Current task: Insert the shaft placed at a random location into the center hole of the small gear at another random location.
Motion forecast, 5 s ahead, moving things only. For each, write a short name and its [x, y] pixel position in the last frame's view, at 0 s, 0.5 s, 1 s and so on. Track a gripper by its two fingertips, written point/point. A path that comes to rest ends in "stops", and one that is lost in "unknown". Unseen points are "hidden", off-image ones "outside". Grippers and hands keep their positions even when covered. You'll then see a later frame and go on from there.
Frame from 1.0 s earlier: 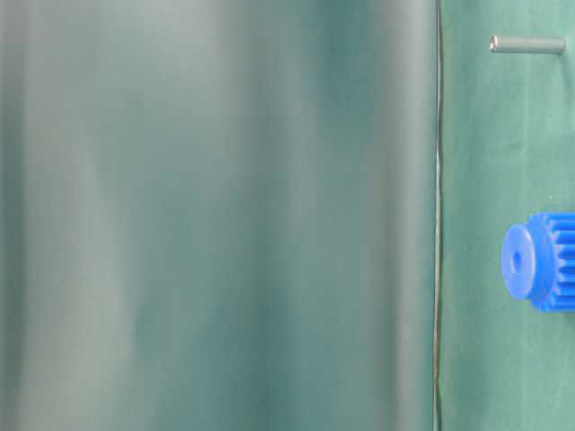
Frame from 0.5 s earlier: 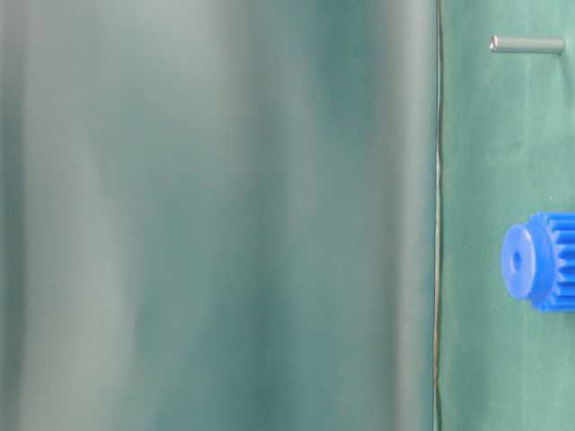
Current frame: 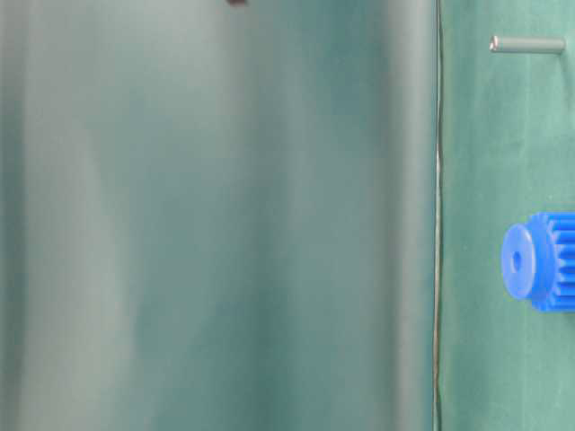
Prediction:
silver metal shaft: [527, 44] [527, 44] [527, 44] [527, 44] [527, 44] [515, 45] [459, 50] [459, 76] [466, 190] [476, 218] [486, 246]
black robot gripper: [239, 4]/[234, 2] [394, 49]/[379, 49] [455, 54]/[434, 51] [503, 58]/[480, 54] [500, 58]/[491, 56] [489, 60]/[481, 58] [432, 64]/[426, 62] [431, 89]/[426, 86] [439, 203]/[435, 199] [449, 232]/[445, 228] [459, 261]/[455, 256]

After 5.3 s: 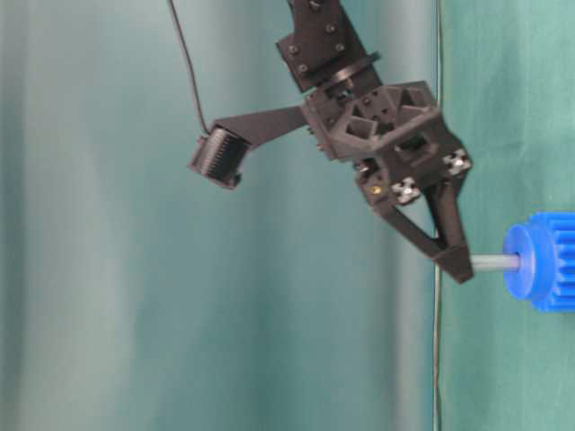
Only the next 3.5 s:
silver metal shaft: [492, 263] [520, 262] [541, 261] hidden [544, 261] stops
black robot gripper: [465, 278]/[461, 274] [491, 277]/[487, 273] [511, 276]/[507, 272] [516, 280]/[502, 268] [517, 292]/[496, 284] [439, 295]/[425, 282] [394, 230]/[386, 221] [367, 167]/[362, 163]

